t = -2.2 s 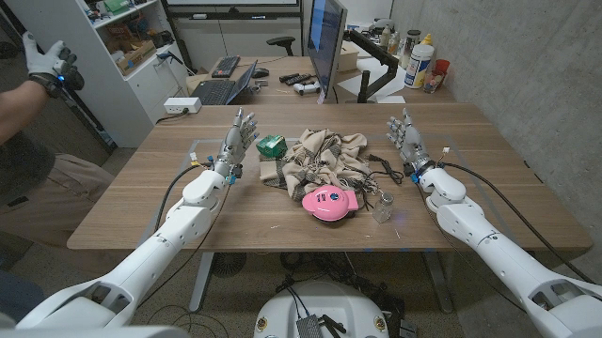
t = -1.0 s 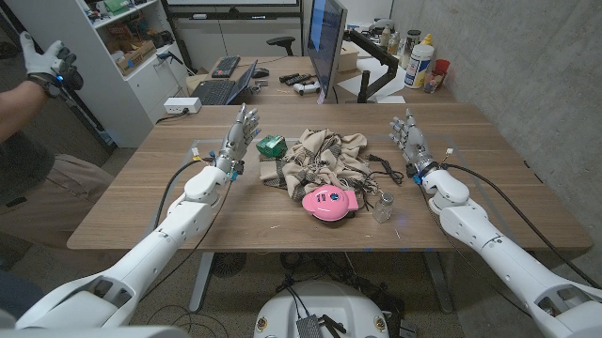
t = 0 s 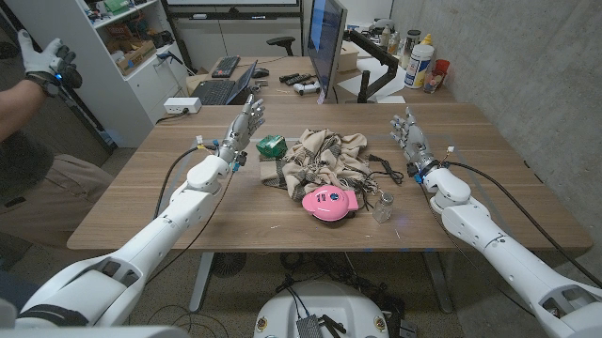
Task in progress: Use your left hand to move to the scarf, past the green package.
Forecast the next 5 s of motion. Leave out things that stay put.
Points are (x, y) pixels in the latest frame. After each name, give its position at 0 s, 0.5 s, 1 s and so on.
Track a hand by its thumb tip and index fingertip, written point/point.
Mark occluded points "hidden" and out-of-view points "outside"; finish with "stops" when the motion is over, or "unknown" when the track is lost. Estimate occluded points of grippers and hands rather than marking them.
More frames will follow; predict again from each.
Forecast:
left robot hand: (251, 95)/(262, 100) (258, 92)/(266, 98) (263, 91)/(269, 97) (267, 91)/(272, 95) (272, 90)/(276, 93) (278, 89)/(281, 89) (283, 89)/(286, 85) (290, 89)/(292, 83) (297, 89)/(299, 82) (304, 91)/(307, 82) (311, 95)/(315, 84)

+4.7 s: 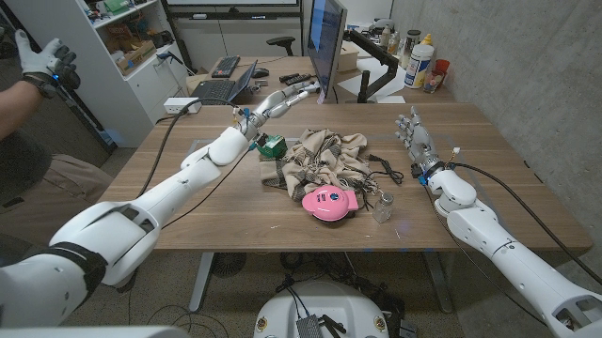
left robot hand: (308, 93)/(311, 83) (314, 97)/(319, 85) (321, 100)/(323, 87) (328, 104)/(326, 89) (331, 108)/(329, 92) (334, 112)/(332, 94) (340, 118)/(338, 100) (343, 125)/(342, 107) (345, 130)/(344, 112) (347, 132)/(346, 115) (349, 136)/(348, 118)
right robot hand: (413, 107)/(400, 115) (414, 107)/(400, 116) (414, 107)/(401, 116) (415, 107)/(402, 116) (417, 107)/(404, 116) (418, 107)/(405, 116) (420, 108)/(406, 116) (421, 109)/(408, 117) (424, 109)/(410, 117) (427, 110)/(413, 118) (429, 110)/(415, 118)
gloved human hand on the left: (0, 41)/(3, 29) (0, 45)/(8, 31) (1, 50)/(13, 33) (2, 55)/(17, 35) (5, 60)/(19, 40) (8, 64)/(20, 46) (12, 69)/(24, 53) (15, 72)/(25, 57) (18, 75)/(26, 60) (21, 77)/(28, 63) (23, 79)/(30, 66)

